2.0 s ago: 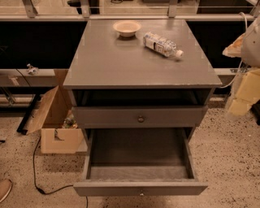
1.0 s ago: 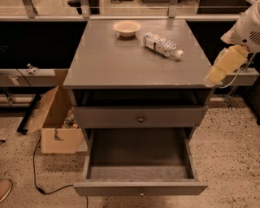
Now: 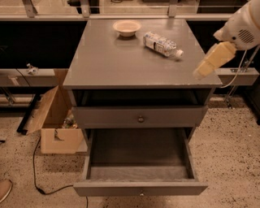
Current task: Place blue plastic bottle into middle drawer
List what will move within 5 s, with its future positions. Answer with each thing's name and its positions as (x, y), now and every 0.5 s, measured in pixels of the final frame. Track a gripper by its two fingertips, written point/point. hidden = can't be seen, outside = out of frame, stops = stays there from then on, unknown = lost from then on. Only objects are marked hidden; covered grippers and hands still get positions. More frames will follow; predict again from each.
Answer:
clear plastic bottle with blue-white label: (162, 45) (162, 45) (162, 45) (162, 45) (162, 45) (162, 45) (162, 45) (158, 45) (151, 46) (149, 42) (148, 39)
robot gripper with yellow fingers: (196, 76)/(214, 35) (180, 67)/(204, 35) (169, 62)/(195, 35) (164, 57)/(188, 33) (157, 52)/(179, 31) (151, 52)/(173, 32) (145, 54)/(167, 33) (146, 54)/(162, 37) (149, 50)/(157, 40) (149, 49)/(156, 38) (149, 48)/(156, 37)

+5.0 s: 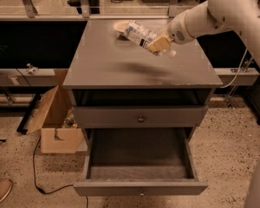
clear plastic bottle with blue-white label: (148, 39) (147, 40) (153, 51) (159, 69) (161, 91) (158, 111) (158, 114) (157, 128) (155, 142) (152, 144) (149, 145)
robot gripper with yellow fingers: (149, 48)/(156, 37) (148, 49)/(155, 38) (154, 60)/(160, 47) (162, 77)/(166, 61) (165, 100)/(168, 82) (161, 120)/(162, 102) (162, 122)/(162, 104) (159, 136)/(160, 120) (156, 150)/(159, 135) (153, 151)/(156, 138) (149, 153)/(152, 140)

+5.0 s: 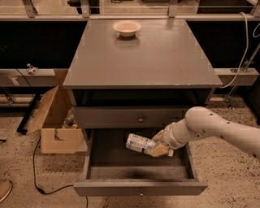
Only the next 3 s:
clear plastic bottle with blue-white label: (149, 145) (150, 147) (154, 150) (153, 151) (152, 153) stops
robot gripper with yellow fingers: (149, 153)/(152, 140) (149, 155)/(154, 142) (152, 157)/(158, 145) (152, 158)/(158, 147) (150, 159)/(157, 149) (153, 161)/(163, 147) (157, 166)/(175, 141)

